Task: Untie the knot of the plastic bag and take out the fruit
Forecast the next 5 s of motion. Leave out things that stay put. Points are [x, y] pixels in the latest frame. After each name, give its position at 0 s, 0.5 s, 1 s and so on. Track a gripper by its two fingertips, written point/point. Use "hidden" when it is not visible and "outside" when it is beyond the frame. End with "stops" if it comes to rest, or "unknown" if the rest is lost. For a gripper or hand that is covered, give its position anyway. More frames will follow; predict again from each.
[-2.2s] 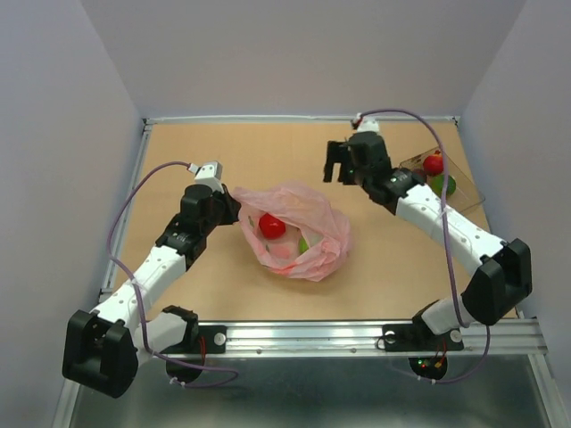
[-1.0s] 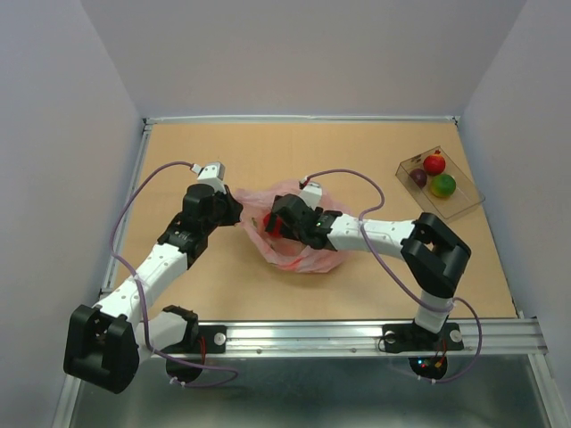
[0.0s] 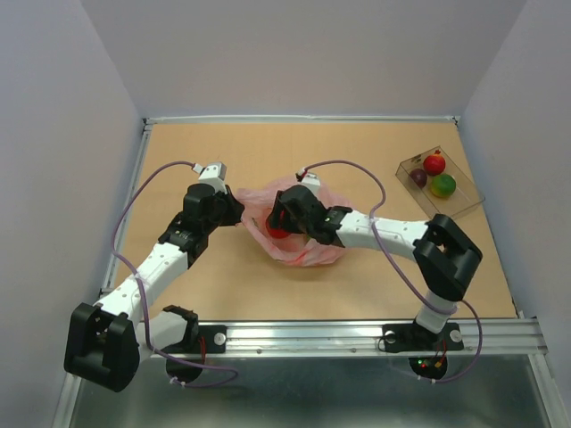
red apple-like fruit: [278, 226] hidden hidden [434, 186] [434, 189] [443, 197] [451, 199] [454, 199] stops
robot's left gripper: [243, 206]/[243, 206] [241, 205]/[241, 205] [240, 205]/[240, 205] [240, 205]/[240, 205] [240, 205]/[240, 205] [240, 205]/[240, 205] [241, 206]/[241, 206] [248, 203]/[248, 203] [248, 202]/[248, 202] [252, 220]/[252, 220] [255, 222]/[255, 222]
robot's right gripper: [270, 219]/[289, 222] [287, 198]/[307, 194] [414, 153]/[436, 161] [434, 175]/[453, 183] [429, 181]/[447, 189] [429, 164]/[456, 178] [334, 171]/[363, 168] [278, 234]/[294, 219] [293, 216]/[307, 205] [309, 234]/[329, 226] [309, 228]/[330, 224]

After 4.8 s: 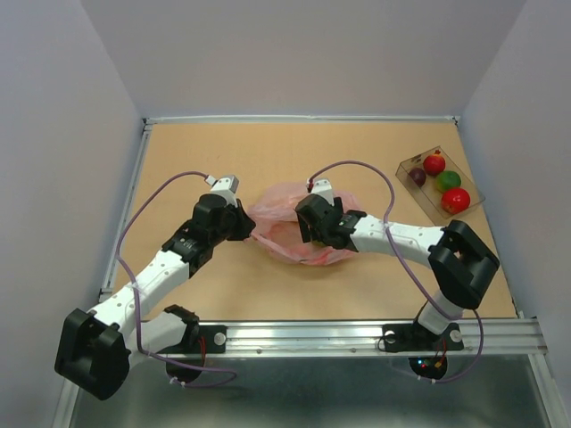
pink plastic bag: [303, 224] [303, 223] [298, 225] [292, 226] [292, 226] [293, 226] [294, 226] [295, 225] [296, 226] stops
light green bumpy fruit: [318, 235] [316, 237] hidden hidden [434, 186] [430, 187] stops
yellow mango: hidden hidden hidden hidden hidden hidden [294, 217] [293, 215] [287, 220] [281, 228] [275, 236]
robot's left gripper: [254, 223]/[254, 223] [254, 222]/[254, 222] [247, 219]/[247, 219] [230, 209]/[230, 209] [234, 209]/[234, 209] [235, 208]/[235, 208] [237, 207]/[237, 207] [240, 205]/[240, 205] [243, 206]/[243, 206] [241, 205]/[241, 205] [240, 210]/[240, 210]
robot's right gripper: [309, 230]/[332, 225] [304, 240]/[331, 233] [298, 223]/[322, 216] [361, 154]/[388, 157] [433, 168]/[455, 182] [427, 169]/[452, 185] [329, 179]/[357, 173] [305, 205]/[326, 195] [283, 211]/[283, 211] [309, 205]/[309, 205] [297, 195]/[321, 186]

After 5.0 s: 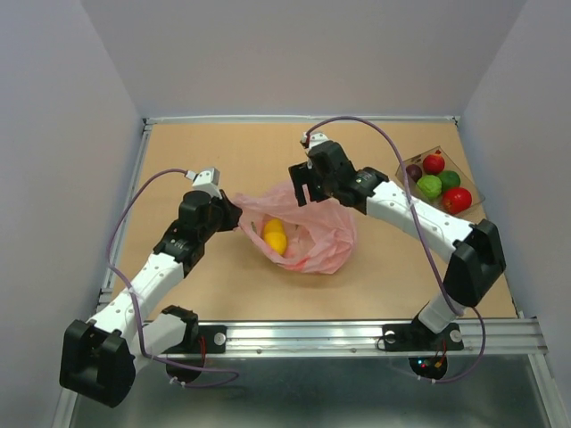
pink plastic bag: [300, 228] [299, 228] [298, 228] [294, 227] [284, 216] [275, 208] [274, 212] [267, 212] [247, 202] [233, 196] [228, 199]
yellow mango: [275, 236] [276, 238] [278, 241] [280, 242] [298, 192] [408, 170] [439, 179] [450, 184] stops
robot's left gripper: [240, 210]/[240, 210] [243, 213]/[243, 213] [243, 215]/[243, 215] [234, 212]/[234, 212] [221, 199]/[221, 199] [218, 188]/[218, 188] [218, 198]/[218, 198] [210, 195]/[210, 195] [178, 189]/[178, 189] [156, 201]/[182, 181] [114, 218]/[148, 202]
robot's right gripper: [297, 195]/[321, 186] [267, 235]/[288, 228] [268, 238]/[290, 234] [269, 240]/[288, 235] [285, 212]/[304, 203] [415, 153]/[436, 162] [443, 179]/[460, 190] [441, 169]/[466, 187] [438, 155]/[464, 175] [413, 162]/[443, 173] [440, 192]/[473, 198]

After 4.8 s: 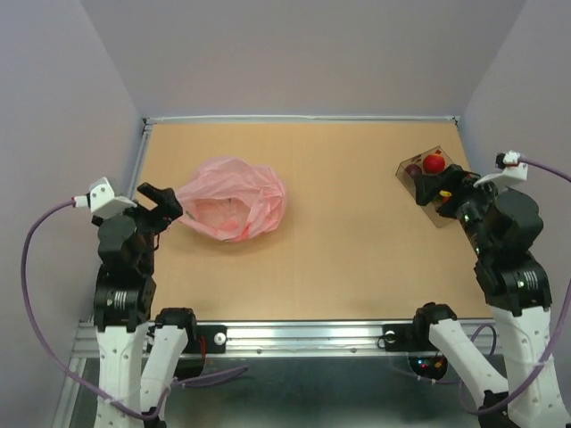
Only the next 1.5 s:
robot's left gripper: [140, 206]/[169, 189] [106, 236]/[142, 220] [100, 246]/[135, 229] [99, 246]/[135, 229]
robot's right gripper: [420, 174]/[452, 182] [435, 204]/[468, 210] [440, 212]/[474, 217] [443, 214]/[476, 218]

